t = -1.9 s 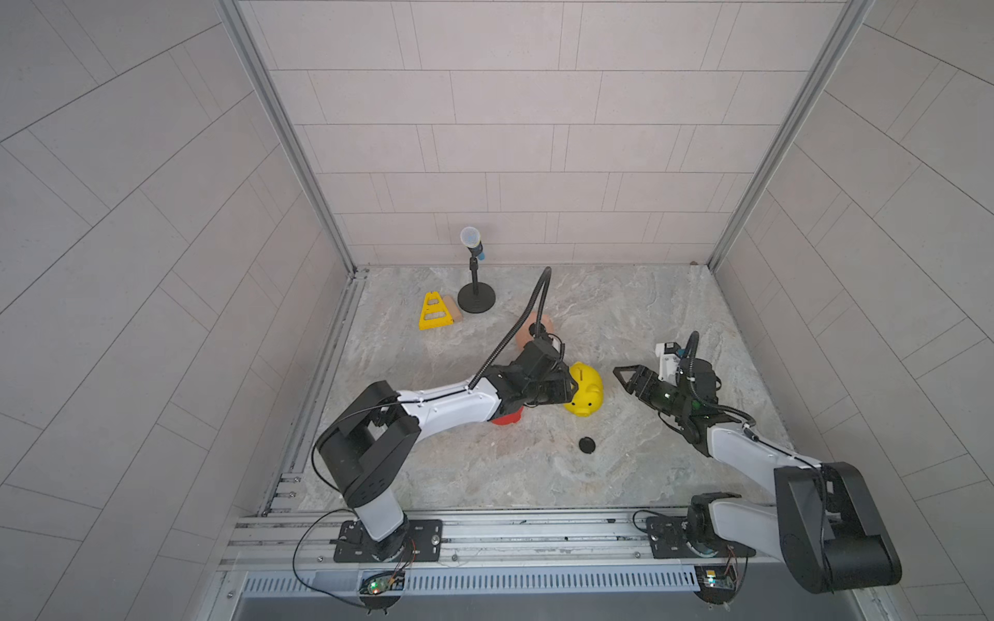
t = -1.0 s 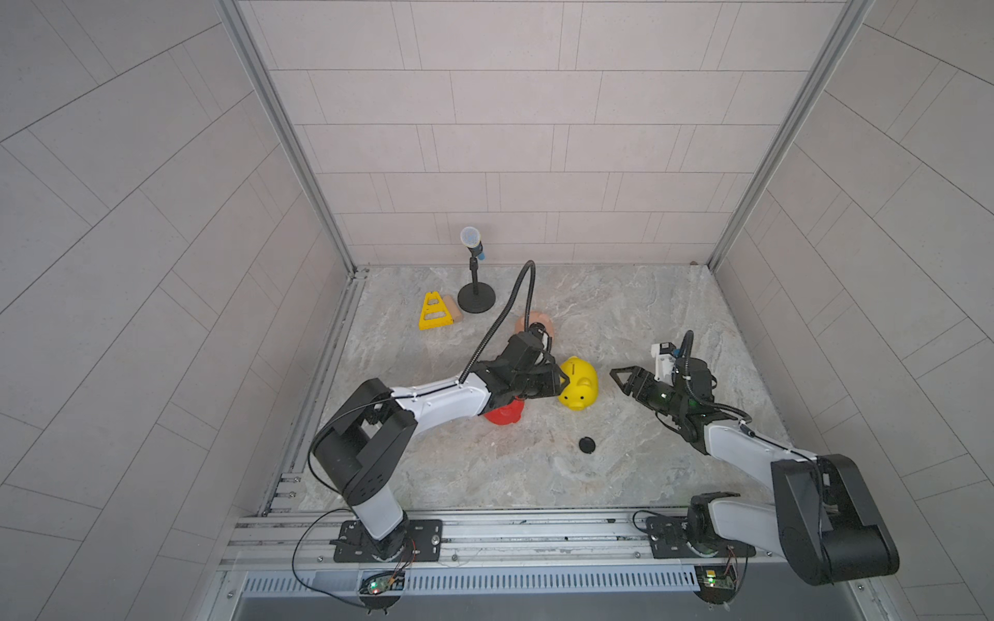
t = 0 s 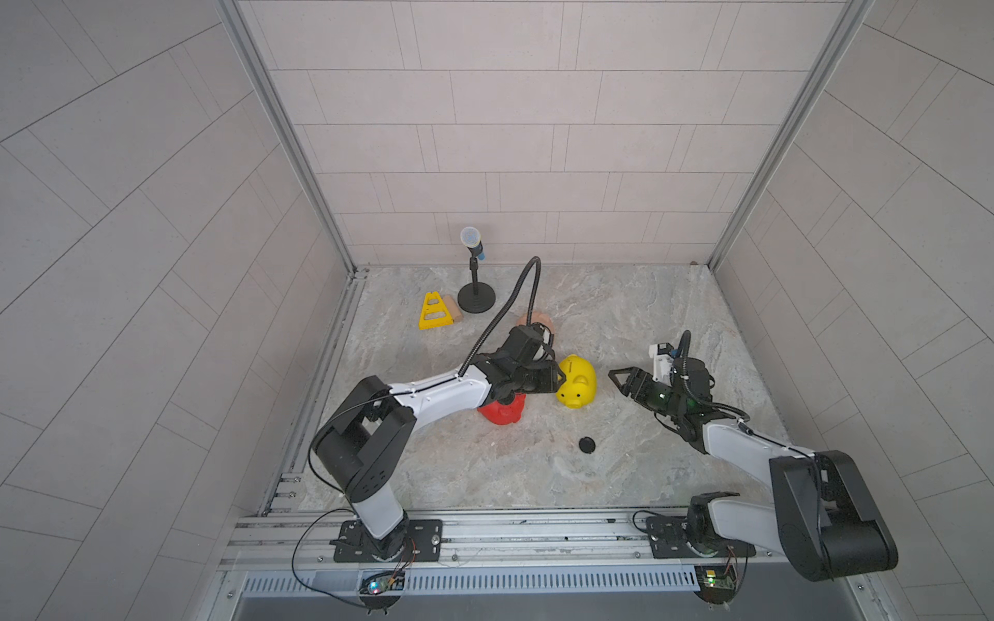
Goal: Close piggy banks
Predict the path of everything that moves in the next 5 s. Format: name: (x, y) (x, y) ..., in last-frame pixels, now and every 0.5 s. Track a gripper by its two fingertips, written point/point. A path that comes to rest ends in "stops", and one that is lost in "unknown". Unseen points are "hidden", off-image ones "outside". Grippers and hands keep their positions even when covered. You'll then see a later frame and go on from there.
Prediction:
red piggy bank: (502, 402) (502, 402) (502, 402) (498, 403) (482, 407) (472, 407) stops
left gripper: (558, 388)/(565, 377) (559, 387)/(567, 376) (559, 387)/(567, 376) (554, 389)/(561, 377) (542, 399)/(545, 390) stops
right gripper: (609, 371)/(618, 387) (609, 371)/(618, 387) (609, 371)/(618, 387) (609, 371)/(618, 387) (607, 371)/(616, 387) (606, 372)/(615, 387) (606, 373)/(615, 387) (604, 371)/(613, 387) (593, 359)/(603, 374) (582, 366)/(593, 380) (579, 366)/(592, 380)

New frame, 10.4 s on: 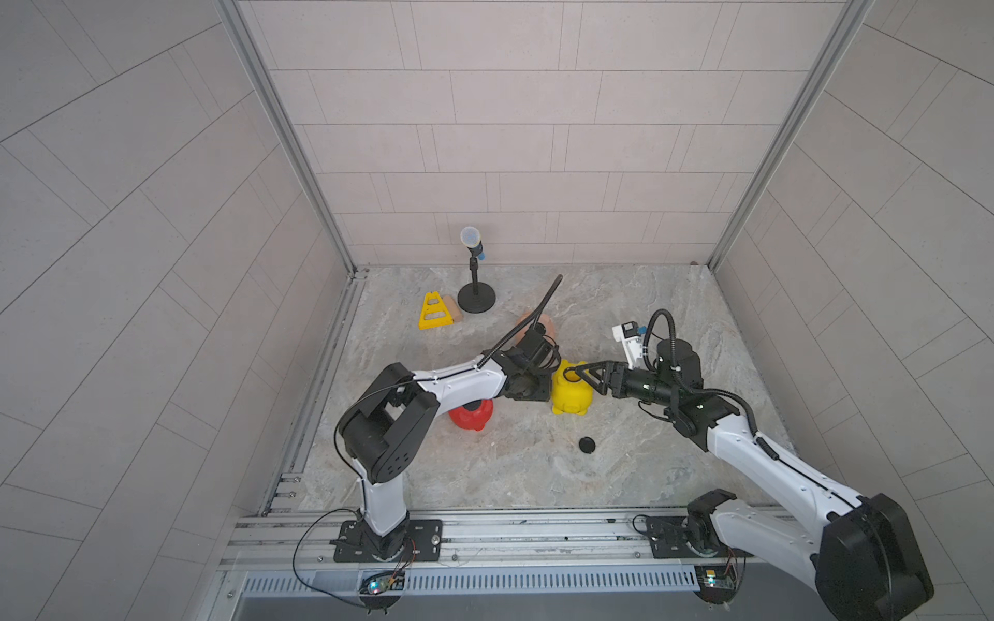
yellow piggy bank: (572, 387) (572, 387) (572, 387) (572, 387) (572, 387) (572, 386) (574, 385) (582, 379) (599, 373) stops
right gripper: (570, 368)/(582, 379) (579, 392)/(589, 404) (580, 409)/(589, 422) (571, 411)/(579, 424) (565, 408)/(570, 423) (564, 406)/(567, 423) (568, 405)/(571, 422) (589, 397)/(590, 415) (587, 399)/(590, 416) (610, 351)/(617, 365) (604, 346)/(612, 359)

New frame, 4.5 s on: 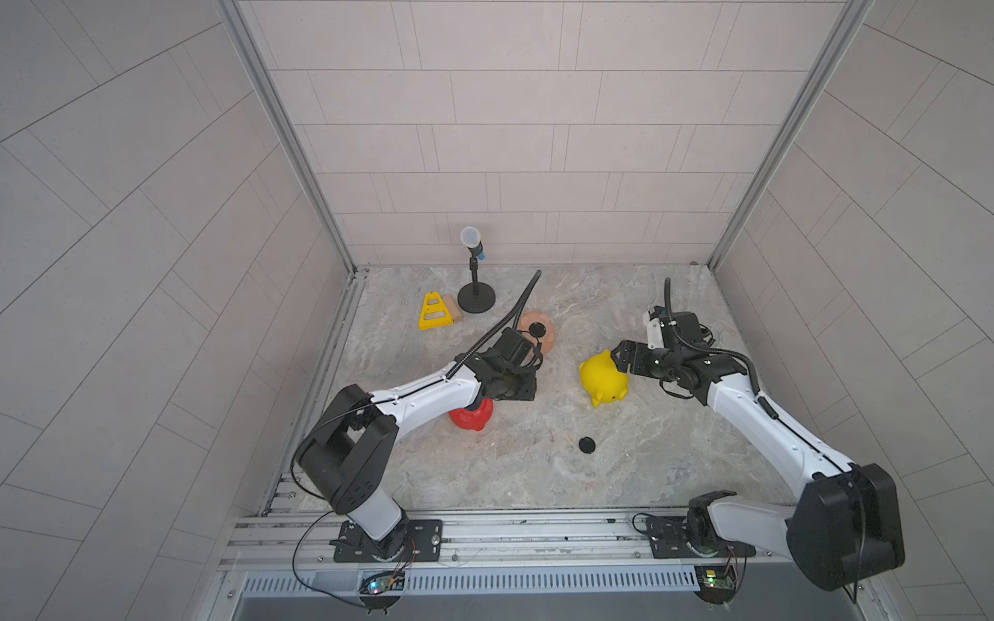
left gripper: (534, 399)/(536, 391) (553, 385)/(556, 377) (561, 383)/(564, 377) (566, 381)/(569, 375) (572, 379)/(574, 373) (576, 377)/(578, 371) (575, 380)/(576, 374) (573, 382)/(575, 375) (571, 383)/(572, 377) (568, 371)/(570, 365) (581, 354)/(584, 348)
right gripper: (610, 351)/(617, 365) (604, 346)/(612, 359) (609, 356)/(618, 366) (605, 354)/(615, 365) (601, 352)/(611, 364) (596, 351)/(607, 363) (587, 354)/(598, 365) (577, 355)/(588, 367) (578, 359)/(589, 371) (595, 368)/(604, 381) (592, 396)/(599, 408)

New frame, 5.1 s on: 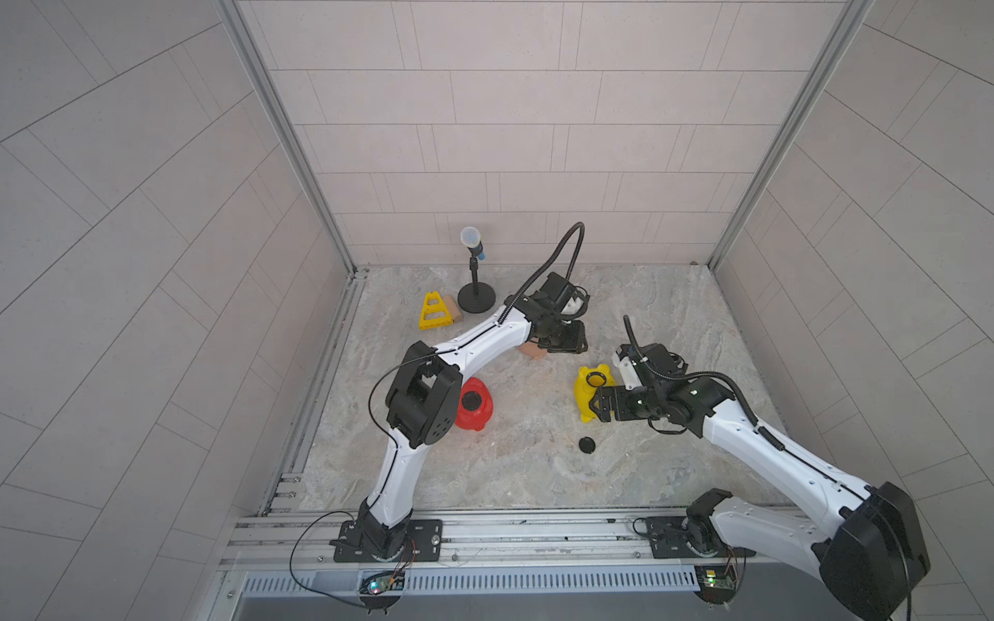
left gripper: (584, 351)/(587, 345) (586, 359)/(587, 352) (586, 359)/(587, 352) (586, 357)/(588, 351) (588, 352)/(591, 346) (591, 350)/(594, 344) (591, 356)/(592, 349) (582, 364)/(585, 357) (577, 365)/(580, 358) (569, 364)/(572, 357) (566, 363)/(569, 357)
right gripper: (590, 402)/(596, 415) (586, 407)/(592, 421) (597, 408)/(602, 422) (608, 407)/(612, 423) (618, 401)/(620, 416) (624, 394)/(624, 409) (626, 390)/(626, 405) (623, 379)/(623, 393) (617, 369)/(617, 382) (610, 363)/(610, 375) (606, 358)/(606, 370)

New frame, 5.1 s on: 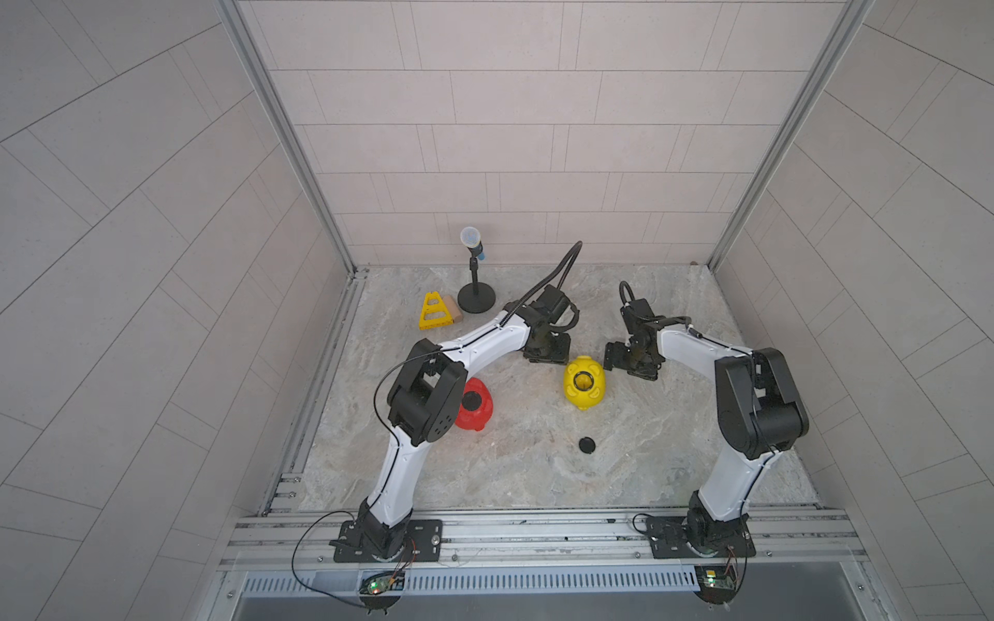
left gripper: (565, 363)/(568, 357) (566, 360)/(569, 353) (563, 358)/(566, 352) (556, 361)/(559, 354) (548, 365)/(551, 359) (548, 366)/(551, 360) (548, 368)/(551, 362) (539, 366)/(544, 359) (491, 387)/(495, 377) (446, 425)/(452, 418) (441, 425)/(447, 418)
right gripper: (606, 357)/(606, 369) (606, 356)/(607, 369) (610, 353)/(610, 366) (615, 355)/(613, 368) (618, 366)/(616, 378) (613, 367)/(612, 379) (610, 363)/(609, 376) (624, 366)/(624, 377) (610, 418)/(617, 428) (582, 441)/(587, 452) (582, 439)/(587, 452)

